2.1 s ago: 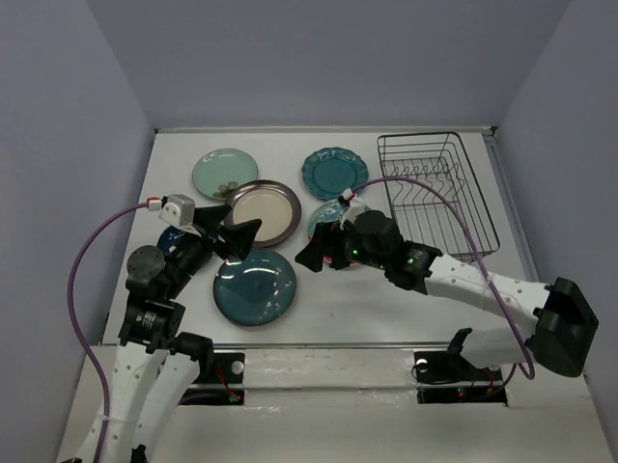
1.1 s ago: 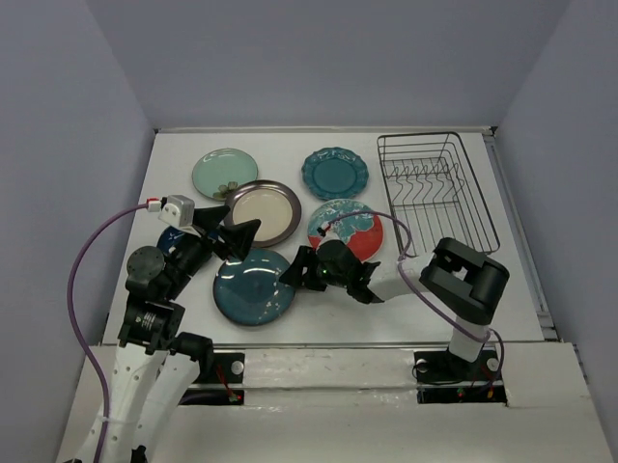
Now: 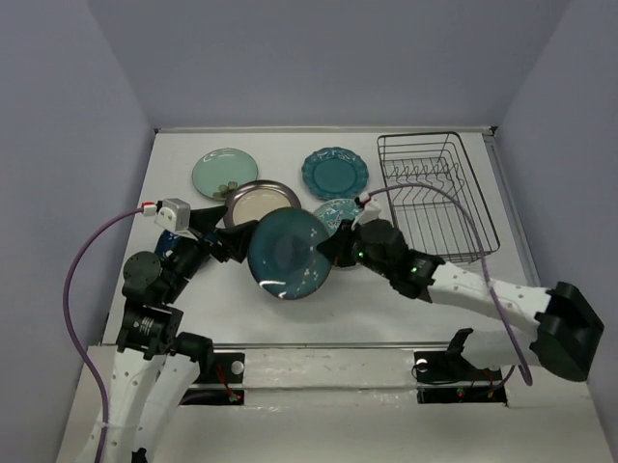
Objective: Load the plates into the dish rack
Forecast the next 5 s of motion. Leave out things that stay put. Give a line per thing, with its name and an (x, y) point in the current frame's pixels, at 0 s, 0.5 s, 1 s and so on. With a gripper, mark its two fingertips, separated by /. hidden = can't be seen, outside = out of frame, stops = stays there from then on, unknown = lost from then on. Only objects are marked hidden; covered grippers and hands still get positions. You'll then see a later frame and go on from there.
dark teal round plate: (290, 253) (447, 151) (480, 135) (465, 141) (459, 154) (453, 166) stops
red and teal floral plate: (345, 232) (345, 232) (345, 232) (345, 232) (345, 232) (345, 232) (345, 232) (345, 232) (346, 232) (346, 234) (323, 246)
robot's left gripper: (228, 206)/(257, 218) (236, 209)/(264, 224) (249, 215)/(275, 234) (251, 217)/(277, 237) (251, 217)/(276, 237) (255, 215)/(280, 228) (290, 240)/(303, 237) (301, 247)/(318, 241) (313, 245)/(326, 238) (325, 234)/(325, 234) (289, 247)/(289, 247)
robot's right gripper: (319, 243)/(320, 243) (478, 136)/(479, 136) (495, 130)/(497, 130) (490, 135)/(492, 135) (481, 150)/(482, 150) (469, 160)/(484, 160) (468, 144)/(502, 154) (440, 150)/(470, 159) (425, 173)/(453, 177) (420, 179)/(445, 182) (376, 205)/(396, 201)

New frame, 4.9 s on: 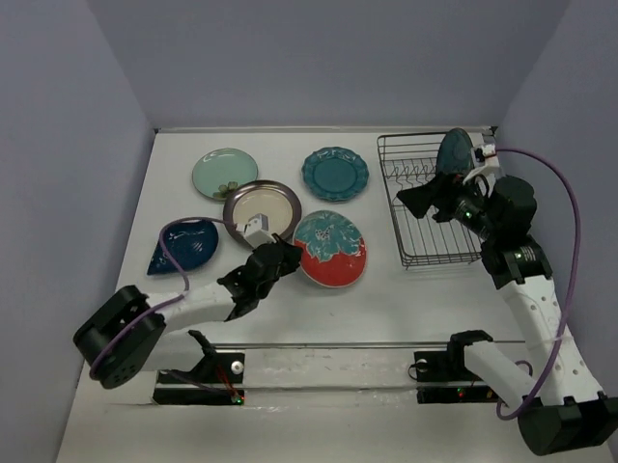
red and teal floral plate: (329, 249) (299, 234) (313, 237) (320, 235) (344, 206) (416, 143) (441, 143) (449, 147) (446, 164) stops
robot's left gripper: (300, 246)/(300, 246) (264, 237)/(265, 237) (276, 239)/(276, 239) (281, 232)/(281, 232) (267, 217)/(289, 215) (232, 217)/(262, 218) (232, 225)/(264, 228) (234, 225)/(265, 230) (237, 225)/(268, 231) (245, 228)/(274, 231) (253, 237)/(277, 229)
robot's right gripper: (397, 193)/(419, 192) (348, 224)/(369, 219) (337, 227)/(358, 223) (336, 229)/(348, 226) (342, 219)/(342, 219) (434, 142)/(436, 143) (462, 137)/(464, 136) (468, 135)/(470, 134) (463, 155)/(465, 154) (450, 163)/(471, 164) (445, 139)/(479, 146)

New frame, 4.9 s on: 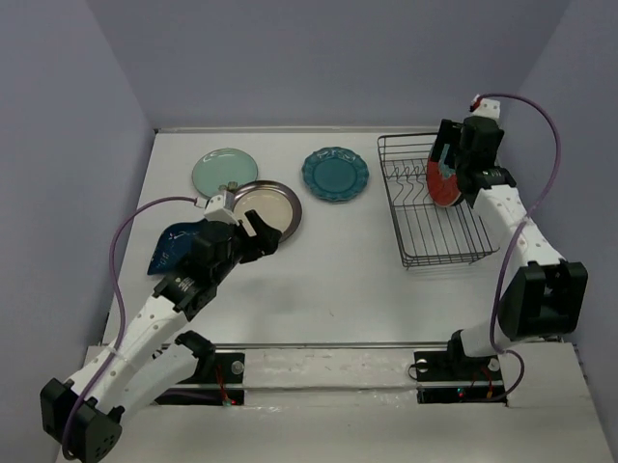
cream plate with metallic rim: (263, 213) (263, 213) (263, 213) (266, 210) (267, 210) (266, 227) (284, 223) (301, 222) (329, 213) (417, 141) (439, 144)
robot's left gripper: (253, 238)/(279, 231) (239, 240)/(256, 225) (237, 251)/(251, 233) (245, 242)/(252, 231) (247, 228)/(247, 228) (240, 242)/(240, 242) (250, 233)/(250, 233) (267, 233)/(267, 233) (258, 215)/(271, 212) (237, 212)/(264, 215) (232, 224)/(261, 229)
robot's right gripper: (443, 147)/(476, 153) (400, 159)/(430, 161) (341, 214)/(365, 208) (333, 217)/(357, 211) (331, 219)/(353, 215) (318, 230)/(341, 227) (312, 222)/(336, 218) (316, 232)/(328, 227) (337, 222)/(339, 222) (425, 157)/(430, 158) (457, 145)/(463, 144)

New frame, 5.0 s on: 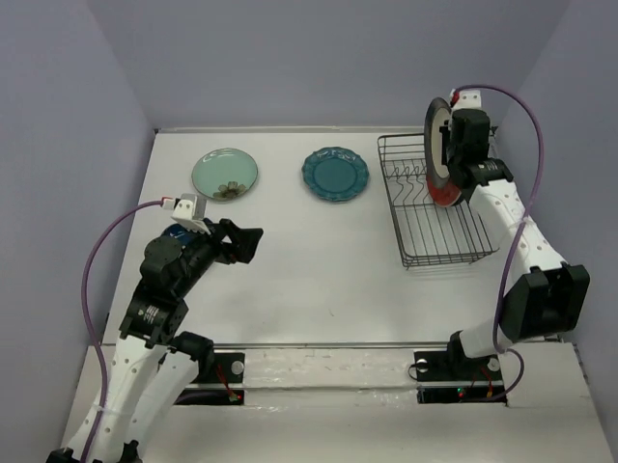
cream plate with metallic rim: (439, 144) (438, 149) (439, 152) (435, 165) stops
teal scalloped plate: (335, 174) (335, 174) (335, 174) (335, 174) (335, 174) (335, 174) (335, 174) (335, 174) (338, 177) (326, 195) (323, 191)
robot's left gripper: (232, 224)/(261, 229) (232, 225)/(261, 229) (232, 225)/(261, 229) (232, 225)/(261, 229) (238, 227)/(267, 225) (269, 220)/(293, 210) (302, 192)/(317, 181) (303, 186)/(314, 175) (318, 175)/(318, 175) (298, 200)/(298, 199) (295, 184)/(295, 184)
robot's right gripper: (456, 147)/(462, 146) (453, 152)/(459, 152) (458, 152)/(464, 151) (450, 171)/(455, 171) (438, 163)/(466, 167) (451, 133)/(485, 143) (416, 181)/(442, 184) (409, 188)/(433, 187) (405, 190)/(429, 188) (397, 195)/(418, 192) (391, 197)/(411, 196)

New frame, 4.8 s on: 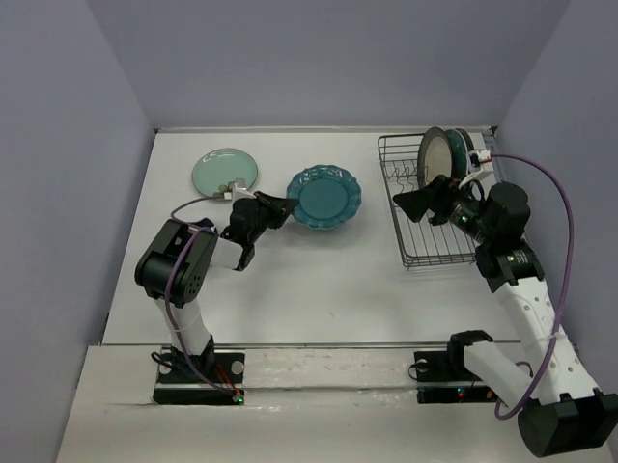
teal scalloped plate: (323, 197) (323, 182) (331, 188) (346, 203) (353, 208) (395, 174) (424, 144) (421, 142) (431, 148) (428, 161) (425, 171)
robot's left gripper: (296, 199)/(296, 198) (288, 171)/(289, 171) (295, 185)/(295, 185) (315, 198)/(315, 197) (307, 196)/(320, 190) (284, 207)/(304, 206) (250, 219)/(278, 224) (246, 221)/(275, 226) (245, 221)/(274, 226) (245, 221)/(274, 226) (238, 221)/(267, 220)
robot's right gripper: (394, 197)/(414, 194) (387, 195)/(407, 196) (377, 190)/(391, 188) (372, 190)/(373, 191) (375, 192)/(376, 192) (436, 132)/(438, 132) (449, 126)/(451, 126) (443, 124)/(445, 123) (448, 122)/(450, 121) (438, 138)/(440, 138) (432, 152)/(438, 150)

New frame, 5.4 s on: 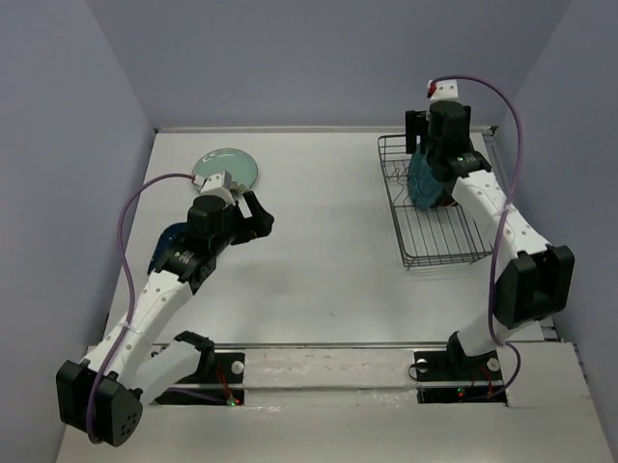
light green flower plate: (225, 175) (225, 175) (225, 175) (227, 172) (235, 164) (250, 159) (288, 151) (320, 164) (349, 171) (423, 152) (433, 139)
robot's left gripper: (242, 223)/(271, 217) (214, 195)/(234, 176) (187, 192)/(201, 175) (197, 186)/(206, 174) (212, 179)/(212, 179) (212, 168)/(212, 168) (266, 168)/(266, 168) (284, 172)/(284, 172) (289, 192)/(299, 186) (274, 204)/(291, 206) (253, 215)/(277, 220)
robot's right gripper: (420, 136)/(454, 133) (389, 159)/(422, 156) (377, 199)/(405, 193) (369, 202)/(396, 196) (365, 202)/(388, 197) (338, 204)/(360, 200) (327, 180)/(351, 178) (342, 179)/(353, 180) (365, 181)/(366, 181) (447, 157)/(449, 157) (452, 144)/(455, 144)

